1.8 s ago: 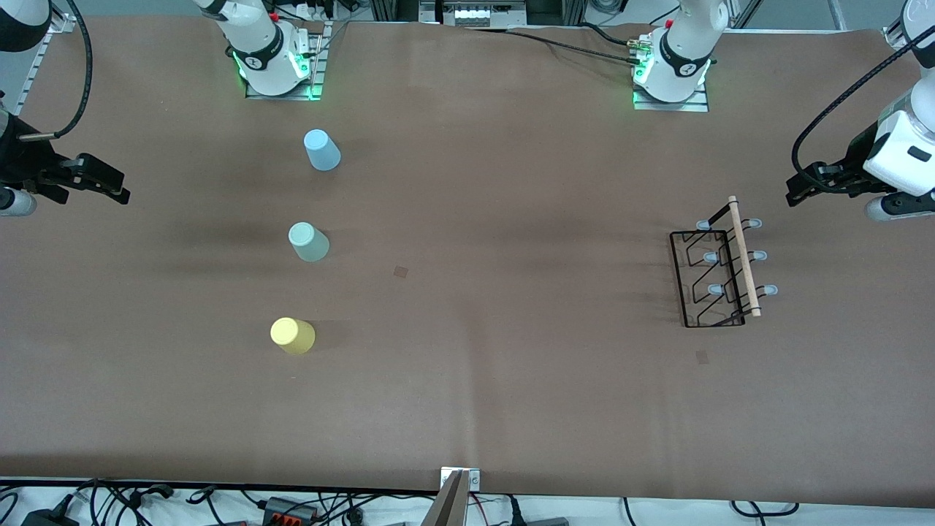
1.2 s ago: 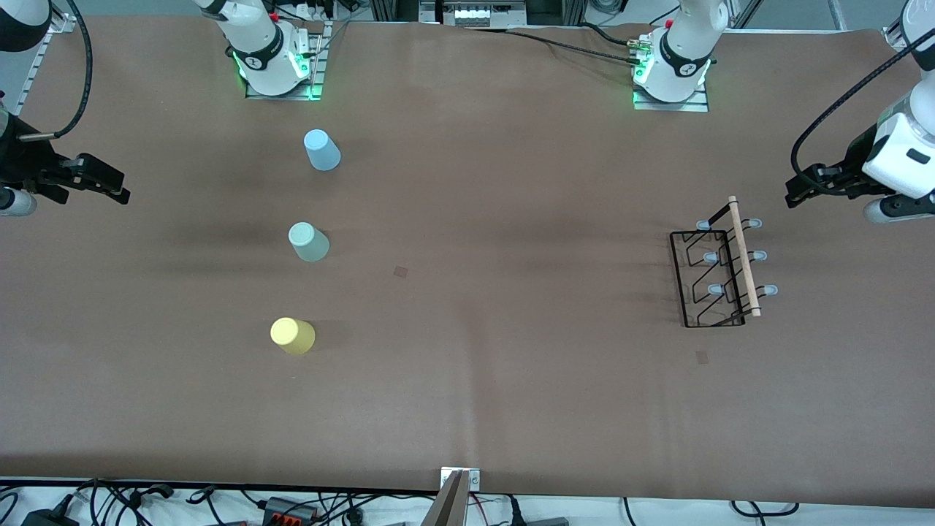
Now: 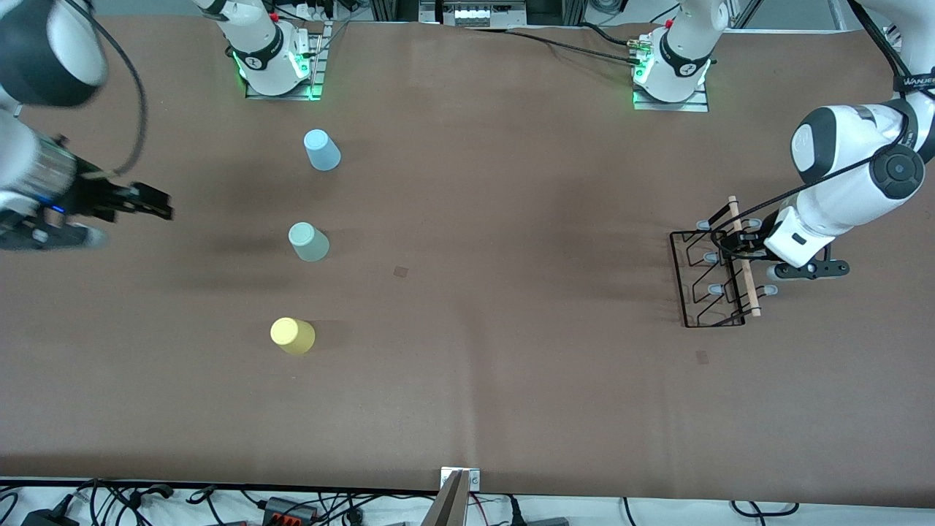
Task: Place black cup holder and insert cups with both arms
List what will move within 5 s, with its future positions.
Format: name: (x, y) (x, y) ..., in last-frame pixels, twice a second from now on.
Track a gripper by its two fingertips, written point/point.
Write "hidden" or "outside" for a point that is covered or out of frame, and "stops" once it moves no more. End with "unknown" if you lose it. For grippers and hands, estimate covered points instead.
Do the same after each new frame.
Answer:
black wire cup holder with wooden handle: (720, 269) (720, 269) (692, 259) (652, 247) (560, 226) (496, 217) (486, 217) stops
robot's left gripper: (726, 255)/(767, 252) (734, 256)/(751, 255) (727, 254)/(734, 254) (661, 232)/(668, 233) (557, 208)/(565, 208) (490, 202)/(497, 202) (481, 201)/(489, 202) (493, 212)/(525, 212) (593, 251)/(643, 252) (704, 252)/(757, 261) (796, 230)/(856, 232)
robot's right gripper: (118, 218)/(169, 216) (214, 253)/(258, 251) (261, 244)/(302, 243) (283, 236)/(321, 237) (282, 235)/(320, 238) (288, 240)/(315, 242) (275, 240)/(305, 242) (288, 231)/(318, 232) (353, 186)/(384, 183) (421, 144)/(452, 144) (438, 153)/(468, 153)

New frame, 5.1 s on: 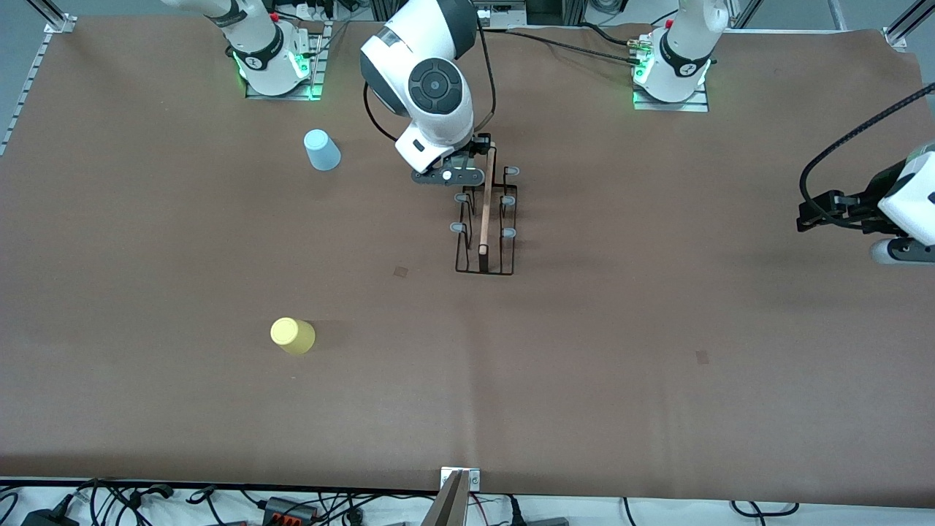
yellow cup: (292, 335) (292, 335) (292, 335) (292, 335) (292, 335) (292, 335) (292, 335) (292, 334) (296, 324) (371, 264) (447, 229)
robot's left gripper: (800, 226)/(861, 229) (779, 209)/(835, 204) (768, 207)/(823, 201) (772, 206)/(827, 201) (774, 206)/(829, 201) (775, 205)/(831, 199) (776, 206)/(832, 200) (775, 204)/(831, 199) (776, 204)/(831, 199) (792, 208)/(848, 200) (794, 208)/(849, 200)
robot's right gripper: (440, 153)/(469, 154) (445, 154)/(474, 155) (447, 166)/(476, 168) (415, 194)/(457, 205) (300, 283)/(337, 303) (269, 326)/(308, 335) (256, 334)/(297, 336) (263, 336)/(300, 338) (274, 327)/(303, 327) (342, 265)/(375, 266) (427, 218)/(459, 224)

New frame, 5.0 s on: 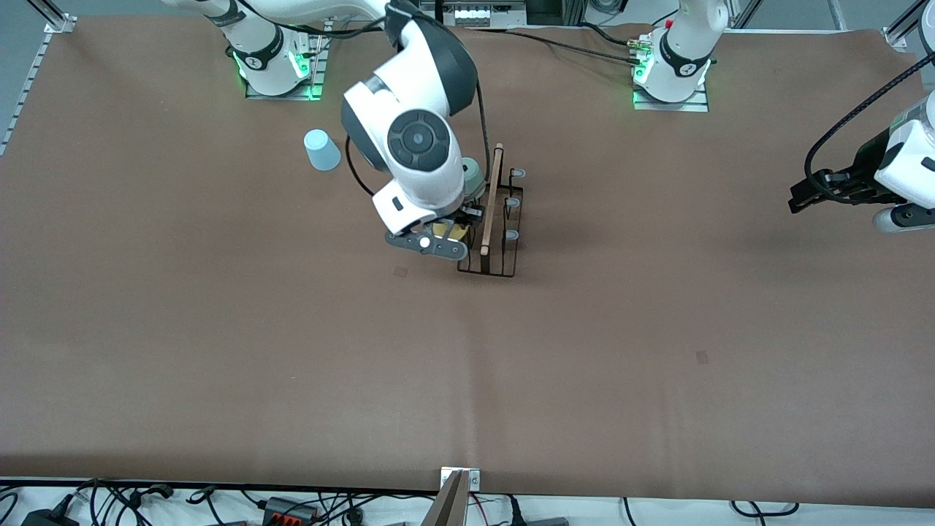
robot's right gripper: (430, 218)/(461, 224) (448, 221)/(477, 227) (444, 223)/(472, 231) (442, 224)/(470, 232) (439, 227)/(476, 237) (396, 245)/(441, 258) (285, 274)/(336, 282) (157, 286)/(212, 292) (48, 257)/(103, 263) (54, 233)/(112, 235) (69, 191)/(125, 194)

